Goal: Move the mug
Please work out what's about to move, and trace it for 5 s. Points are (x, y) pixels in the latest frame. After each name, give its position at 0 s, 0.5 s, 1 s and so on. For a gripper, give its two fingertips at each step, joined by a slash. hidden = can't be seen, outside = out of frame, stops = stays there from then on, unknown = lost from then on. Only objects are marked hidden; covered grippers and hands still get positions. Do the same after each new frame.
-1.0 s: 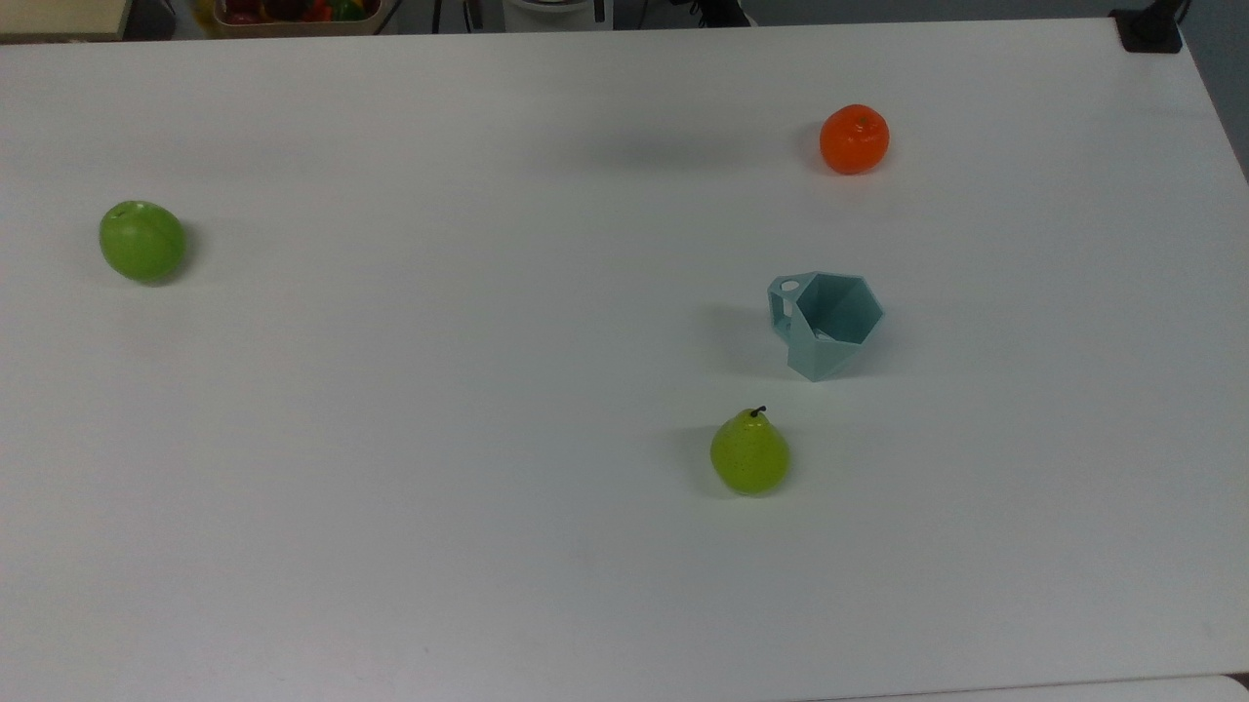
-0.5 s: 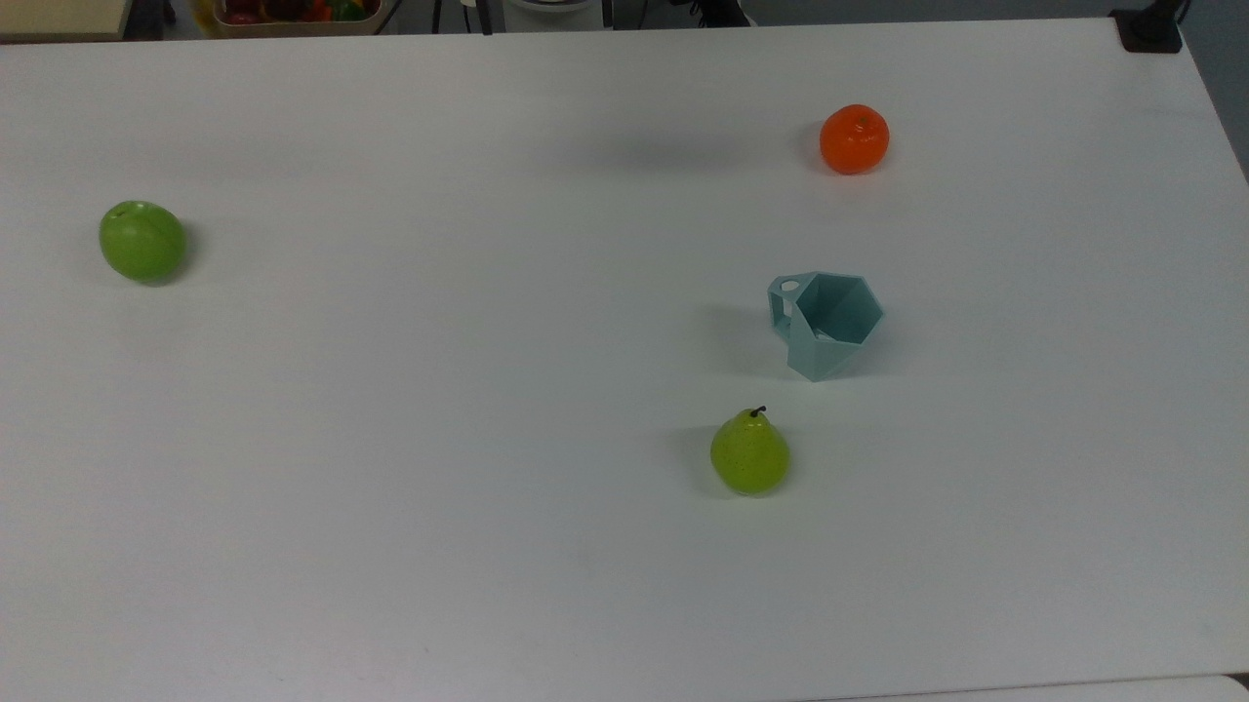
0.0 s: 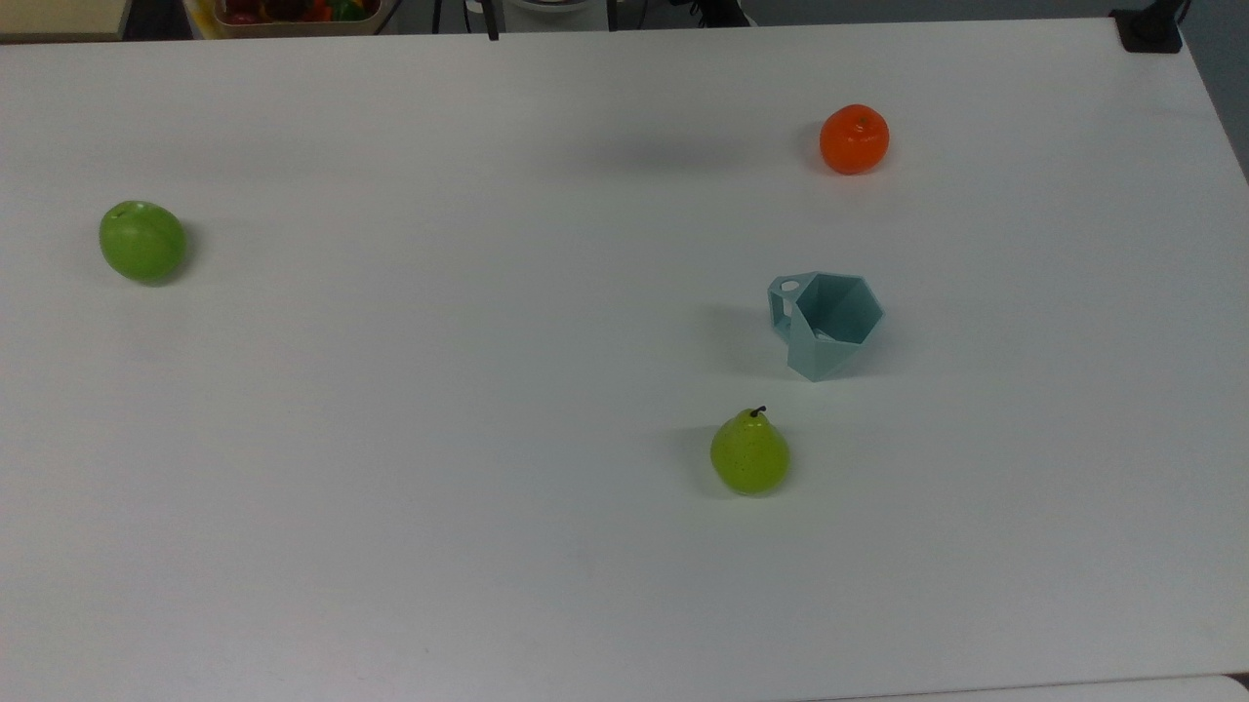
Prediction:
teal hexagonal mug: (827, 324) (827, 324) (827, 324) (827, 324) (827, 324) (827, 324) (833, 327) (844, 334) (845, 337) (849, 325) (762, 232)
gripper: (501, 30)/(608, 25) (542, 49)/(645, 37) (626, 155)/(720, 133) (681, 233)/(762, 201) (739, 291)/(809, 252) (764, 324)/(821, 287) (778, 339)/(820, 310) (789, 336)/(812, 321) (792, 335)/(809, 323) (794, 322)/(812, 310) (710, 218)/(732, 208)

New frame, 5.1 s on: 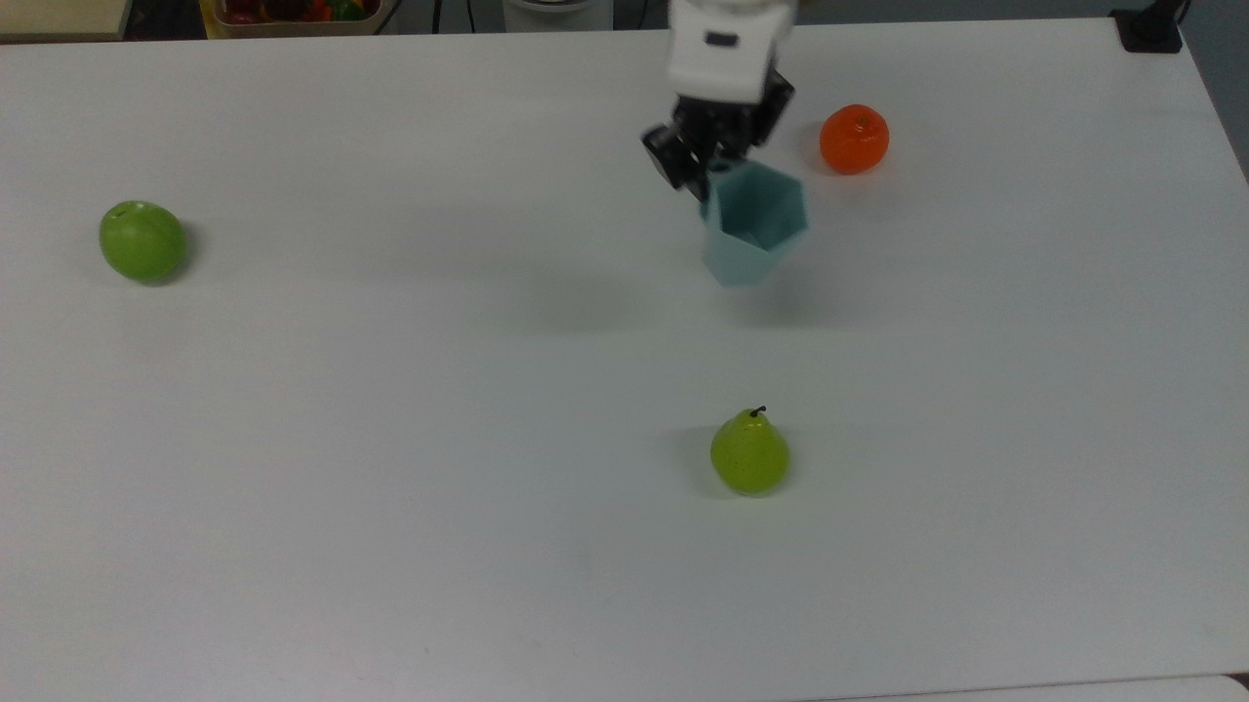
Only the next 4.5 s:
teal hexagonal mug: (751, 220) (561, 121) (477, 121) (431, 165) (420, 213) (423, 226) stops
gripper: (695, 200)/(718, 190) (525, 87)/(552, 81) (452, 84)/(477, 81) (418, 141)/(441, 140) (409, 197)/(432, 198) (408, 202)/(436, 202) (383, 176)/(464, 174) (382, 55)/(478, 47) outside (450, 8)/(562, 10)

